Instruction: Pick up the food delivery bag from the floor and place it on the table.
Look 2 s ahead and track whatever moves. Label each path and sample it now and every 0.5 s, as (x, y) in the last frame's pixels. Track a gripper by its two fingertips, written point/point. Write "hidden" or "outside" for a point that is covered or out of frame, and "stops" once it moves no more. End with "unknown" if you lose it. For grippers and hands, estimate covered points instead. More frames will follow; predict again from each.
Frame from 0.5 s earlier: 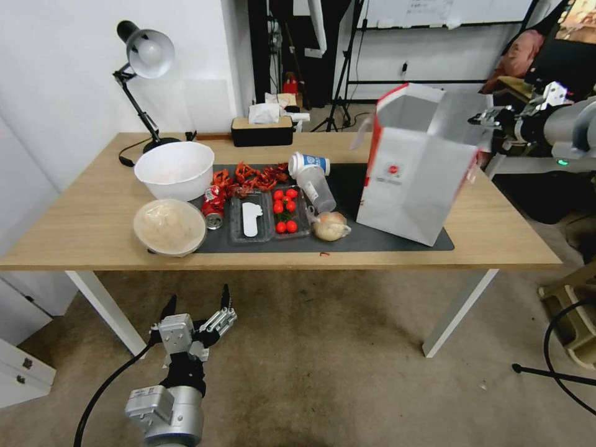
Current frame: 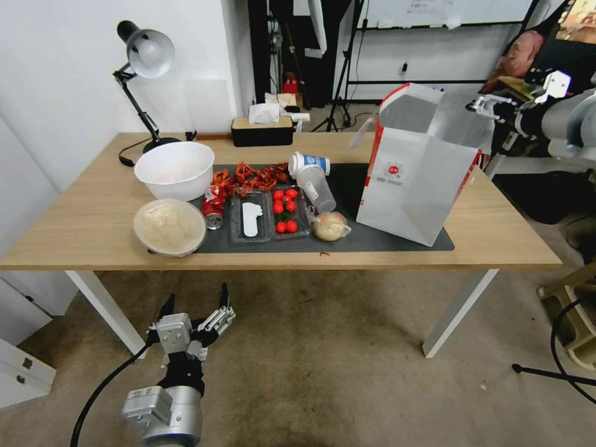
robot's left gripper: (176, 294)/(225, 284) (170, 292)/(220, 279) (155, 295)/(208, 280) (160, 299)/(212, 285) (170, 300)/(221, 288)
robot's right gripper: (507, 125)/(468, 105) (504, 105)/(453, 103) (453, 151)/(400, 163) (445, 252)/(396, 259) (444, 266)/(397, 270)

